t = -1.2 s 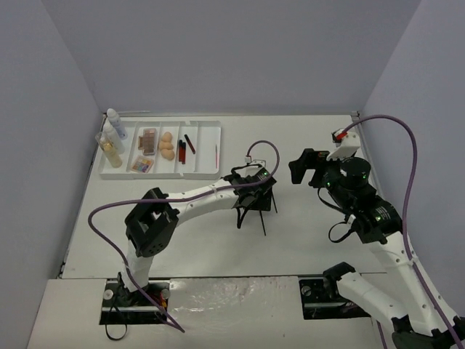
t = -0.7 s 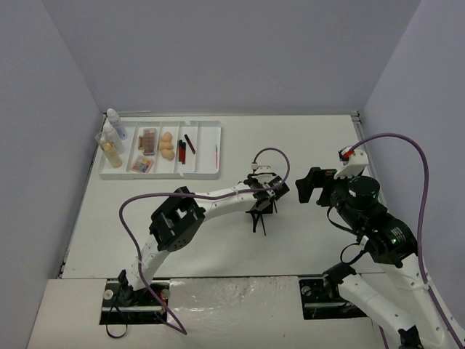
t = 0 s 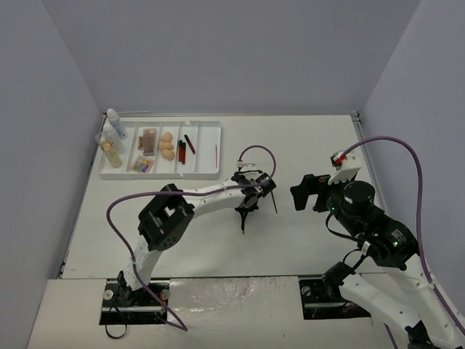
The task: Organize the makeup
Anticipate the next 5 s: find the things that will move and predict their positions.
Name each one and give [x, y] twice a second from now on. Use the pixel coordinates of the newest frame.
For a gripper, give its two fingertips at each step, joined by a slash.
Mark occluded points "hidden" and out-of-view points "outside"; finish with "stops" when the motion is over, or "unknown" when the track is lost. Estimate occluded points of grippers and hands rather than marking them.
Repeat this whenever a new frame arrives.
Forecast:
thin black makeup brush: [243, 217] [201, 148] [202, 149] stops
long black makeup pencil: [272, 193] [272, 193] [272, 193] [272, 193] [269, 192] [251, 176] [218, 147] [207, 152] [203, 156] stops
robot's left gripper: [244, 207]/[244, 207] [203, 141]/[203, 141] [202, 147]/[208, 147] [191, 141]/[209, 140] [162, 164]/[188, 164] [133, 186]/[161, 186] [126, 192]/[155, 190] [124, 192]/[153, 190] [121, 196]/[150, 193] [104, 203]/[135, 198] [98, 210]/[129, 203]
robot's right gripper: [291, 188]/[318, 184] [275, 185]/[302, 181] [268, 189]/[294, 185] [269, 197]/[282, 195] [264, 190]/[269, 190] [256, 183]/[256, 183] [218, 139]/[218, 139] [204, 145]/[212, 147] [215, 140]/[237, 140] [285, 147]/[314, 147] [320, 171]/[351, 172]

